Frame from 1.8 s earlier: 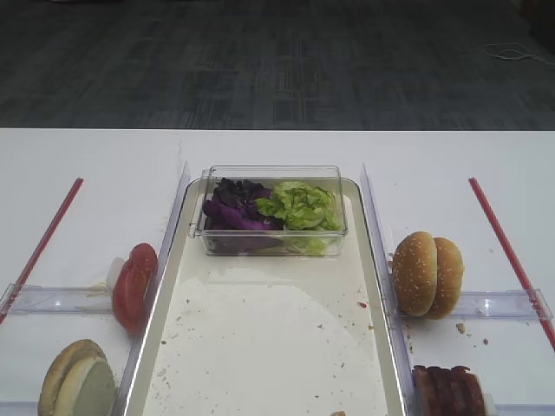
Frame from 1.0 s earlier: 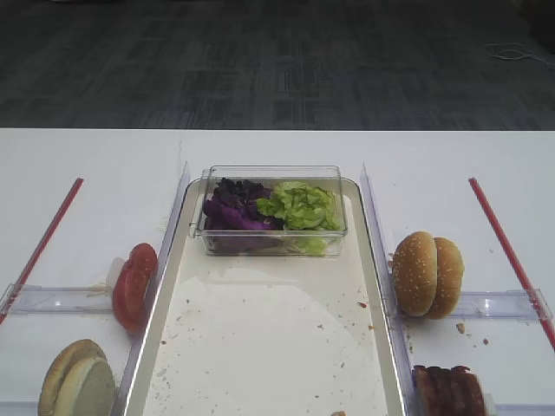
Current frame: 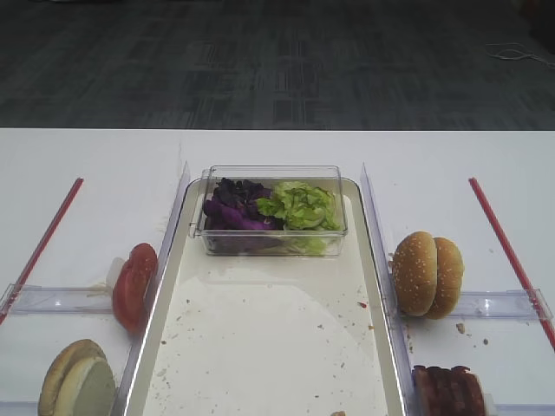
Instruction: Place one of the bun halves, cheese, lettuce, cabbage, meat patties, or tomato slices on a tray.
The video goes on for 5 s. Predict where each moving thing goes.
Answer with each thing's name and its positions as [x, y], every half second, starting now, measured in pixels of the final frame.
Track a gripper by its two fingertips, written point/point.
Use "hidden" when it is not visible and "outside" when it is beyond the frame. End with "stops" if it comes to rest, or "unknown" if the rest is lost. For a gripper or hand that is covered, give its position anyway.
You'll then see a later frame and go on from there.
robot's left gripper: outside outside outside outside outside/[23, 400] outside [55, 405]/[123, 411] [65, 413]/outside [63, 399]/[115, 409] [63, 404]/[102, 412] outside

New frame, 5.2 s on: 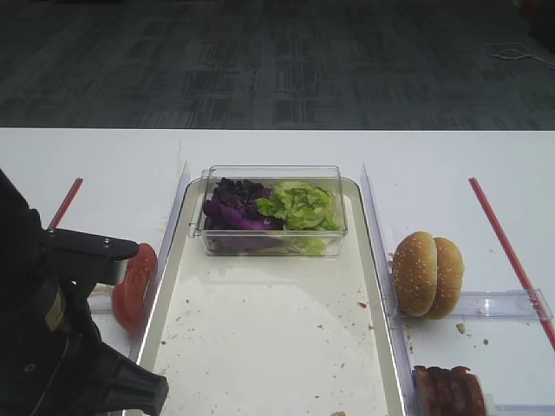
pale bun half: hidden hidden hidden hidden [95, 394] [139, 343] [221, 283] [259, 269] [269, 298] [276, 308] [273, 323]
robot's left gripper: outside outside outside outside [91, 355]/[99, 357] [123, 299]/[131, 300] [217, 229]/[224, 228] [248, 242]/[254, 241] [261, 280]/[267, 279] [262, 269]/[268, 268] [265, 289]/[271, 288]

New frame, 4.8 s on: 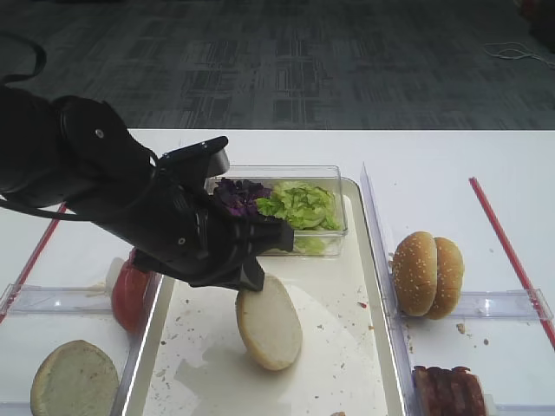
pale bun half: [269, 322] [276, 325] [272, 329] [271, 342] stops
robot's left gripper: [259, 285]/[265, 284] [266, 288]/[271, 288] [262, 289]/[272, 288] [231, 288]/[276, 282] [232, 278]/[281, 273] [231, 214]/[284, 206] [148, 244]/[202, 254] [80, 258]/[138, 275] outside/[23, 244] outside outside

